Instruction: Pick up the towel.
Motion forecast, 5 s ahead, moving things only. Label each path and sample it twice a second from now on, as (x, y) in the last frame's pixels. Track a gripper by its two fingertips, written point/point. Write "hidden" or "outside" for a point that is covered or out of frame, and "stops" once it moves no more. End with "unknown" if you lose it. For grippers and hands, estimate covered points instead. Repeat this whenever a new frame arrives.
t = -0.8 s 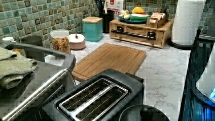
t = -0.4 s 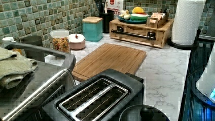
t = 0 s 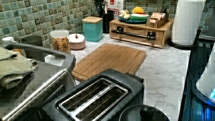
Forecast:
olive green towel: (14, 67) (14, 67) (14, 67) (14, 67) (14, 67) (14, 67) (14, 67) (14, 67) (10, 63) (9, 62) (8, 59)
black robot gripper: (100, 16)/(101, 16) (83, 15)/(85, 16) (65, 10)/(69, 11) (46, 8)/(60, 16) (30, 12)/(50, 23) (19, 22)/(38, 33) (9, 33)/(25, 44) (0, 43)/(14, 52) (0, 46)/(5, 51) (0, 47)/(1, 49) (0, 44)/(1, 46)

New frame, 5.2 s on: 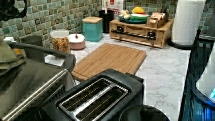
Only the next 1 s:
olive green towel: (7, 57) (21, 42) (35, 26)

